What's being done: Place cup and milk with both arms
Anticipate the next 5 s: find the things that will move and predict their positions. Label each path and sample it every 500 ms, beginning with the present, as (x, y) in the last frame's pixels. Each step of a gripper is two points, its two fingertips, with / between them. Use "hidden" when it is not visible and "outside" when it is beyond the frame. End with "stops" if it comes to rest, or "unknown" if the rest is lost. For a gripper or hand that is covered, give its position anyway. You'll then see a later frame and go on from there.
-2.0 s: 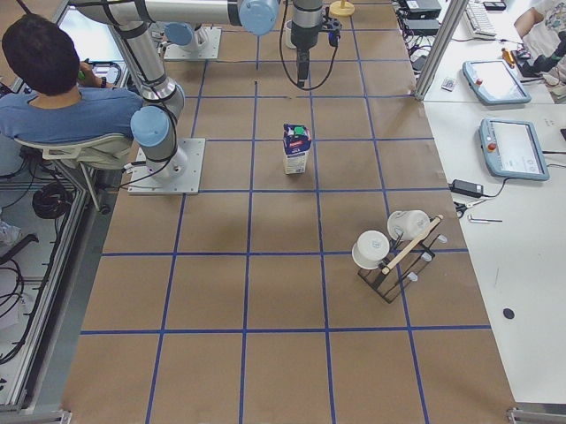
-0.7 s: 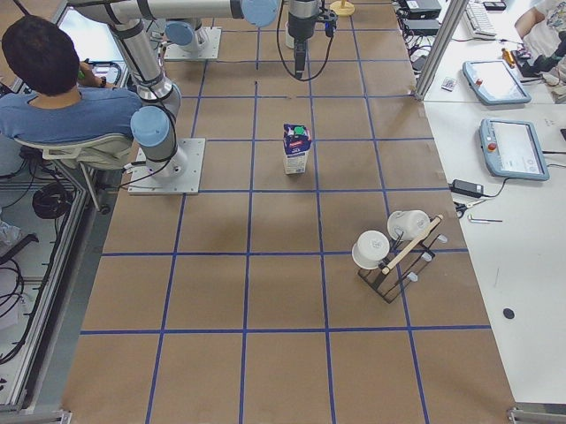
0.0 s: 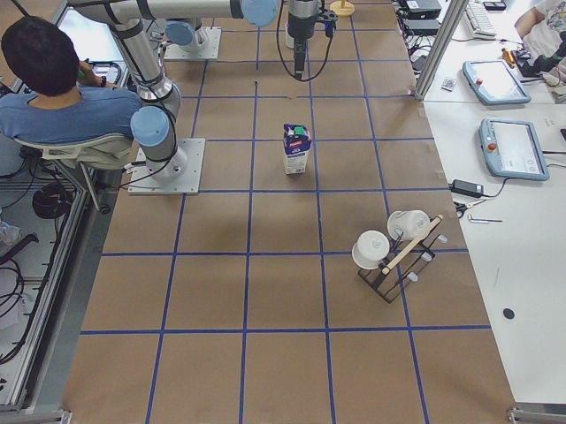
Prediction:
white cup: (294, 35) (294, 35) (295, 35) (299, 35) (303, 35) (306, 34) hidden hidden (285, 91) stops
robot's left gripper: outside (302, 11)/(303, 22) (295, 23)/(294, 34) (295, 29)/(295, 36) (300, 30)/(300, 30) (308, 36)/(308, 37) (297, 60)/(298, 60) (290, 82)/(291, 83) (293, 85)/(297, 87) (307, 51)/(321, 59) (313, 3)/(322, 12)
robot's right gripper: (298, 63)/(298, 79) (298, 64)/(298, 81) (298, 64)/(297, 81) (297, 62)/(297, 79) (296, 62)/(296, 79) (296, 65)/(295, 82) (295, 67)/(295, 83) (296, 68)/(296, 84) (296, 69)/(296, 86) (301, 82)/(302, 99) (312, 91)/(315, 109)

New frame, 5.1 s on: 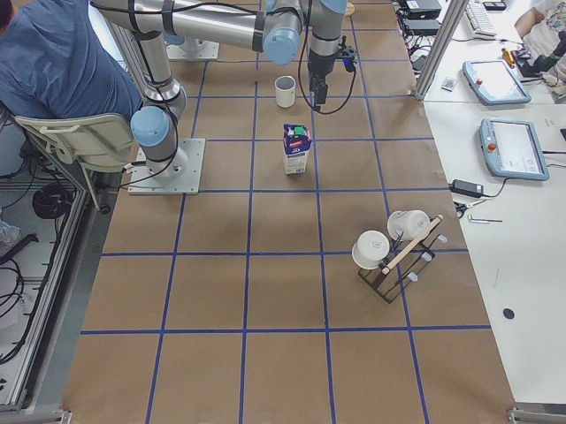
blue and white milk carton: (296, 148) (296, 148) (296, 148) (296, 148) (296, 148) (296, 148) (299, 139) (302, 129) (305, 120) (303, 108) (299, 100)
robot's left gripper: outside/(318, 5) outside outside stops
robot's right gripper: (313, 93)/(316, 111) (309, 107)/(313, 126) (304, 117)/(308, 136) (300, 122)/(305, 140) (297, 126)/(301, 143) (297, 131)/(299, 141) (298, 132)/(300, 139) (305, 120)/(306, 127) (306, 101)/(306, 108) (304, 88)/(304, 95) (299, 83)/(299, 90)

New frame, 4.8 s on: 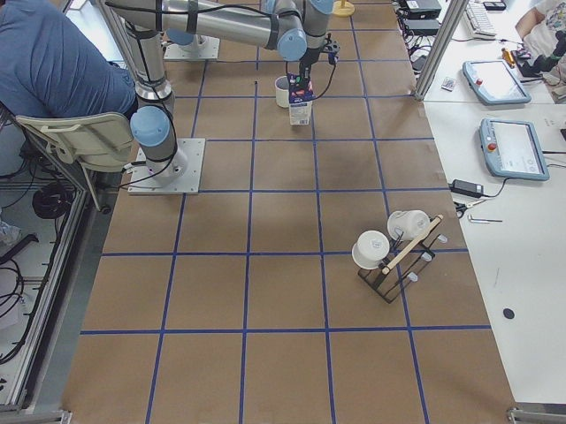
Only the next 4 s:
robot's right gripper: (301, 84)/(301, 90) (297, 82)/(297, 89) (295, 82)/(295, 88) (295, 80)/(296, 89) (304, 69)/(305, 85) (305, 70)/(306, 87) (307, 77)/(306, 94) (308, 75)/(307, 91) (306, 70)/(305, 87)

